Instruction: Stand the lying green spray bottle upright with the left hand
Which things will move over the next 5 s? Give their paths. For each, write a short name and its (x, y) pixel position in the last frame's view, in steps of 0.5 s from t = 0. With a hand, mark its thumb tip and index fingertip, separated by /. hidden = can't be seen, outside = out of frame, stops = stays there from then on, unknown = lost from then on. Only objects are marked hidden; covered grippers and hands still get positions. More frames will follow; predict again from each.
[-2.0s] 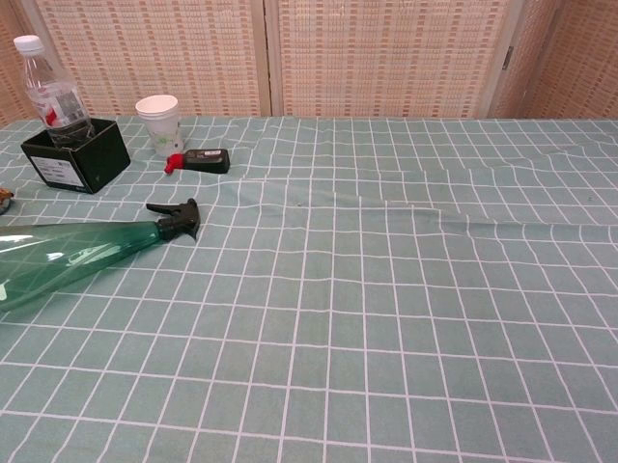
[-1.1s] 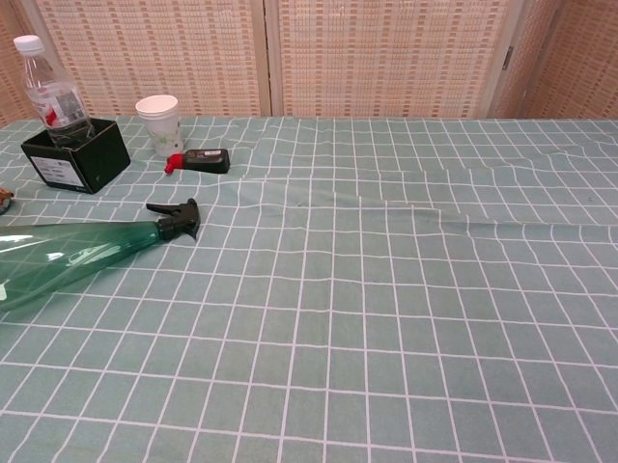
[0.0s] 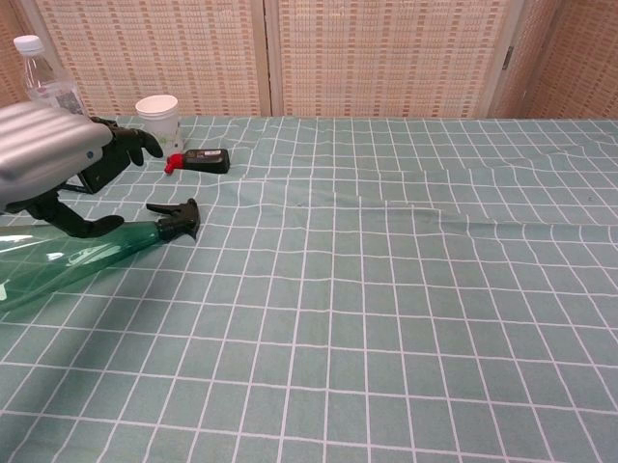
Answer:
left robot hand: (122, 220)/(160, 155) (128, 216)/(160, 159) (126, 229)/(136, 176) (154, 213)/(153, 152) (152, 215)/(145, 151) (146, 234)/(142, 167) (145, 235)/(146, 170) (139, 248)/(147, 188) (151, 249)/(147, 199) (144, 255)/(138, 210) (140, 255)/(131, 216)

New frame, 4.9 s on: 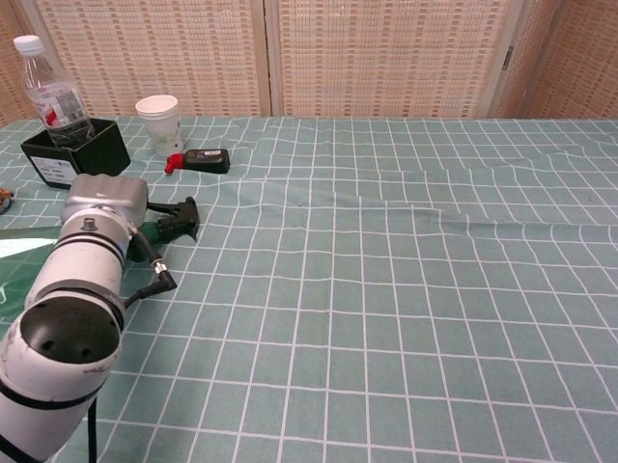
green spray bottle: (68, 258) (66, 262) (97, 208) (106, 134) (116, 92) (71, 84) (46, 101) (31, 126) (19, 154) (13, 176) (7, 189)
left robot hand: (141, 256)/(132, 216) (136, 253)/(127, 214) (181, 191)/(174, 157) (158, 63)/(142, 36) (105, 24)/(95, 3) outside outside outside outside outside outside

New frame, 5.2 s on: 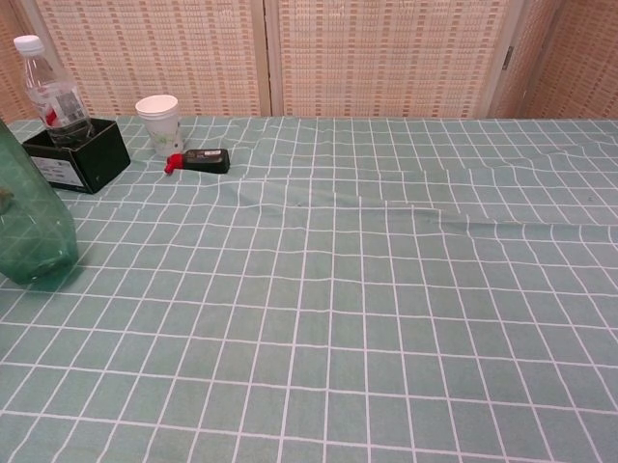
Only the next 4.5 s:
green spray bottle: (4, 194) (67, 141) (86, 150) (76, 157) (63, 164) (53, 171) (46, 176) (48, 176) stops
left robot hand: outside (39, 61)/(10, 43) (65, 81)/(39, 67) (44, 85)/(14, 77) (41, 83)/(8, 78) (30, 80)/(4, 76) (9, 79)/(0, 76) outside outside outside

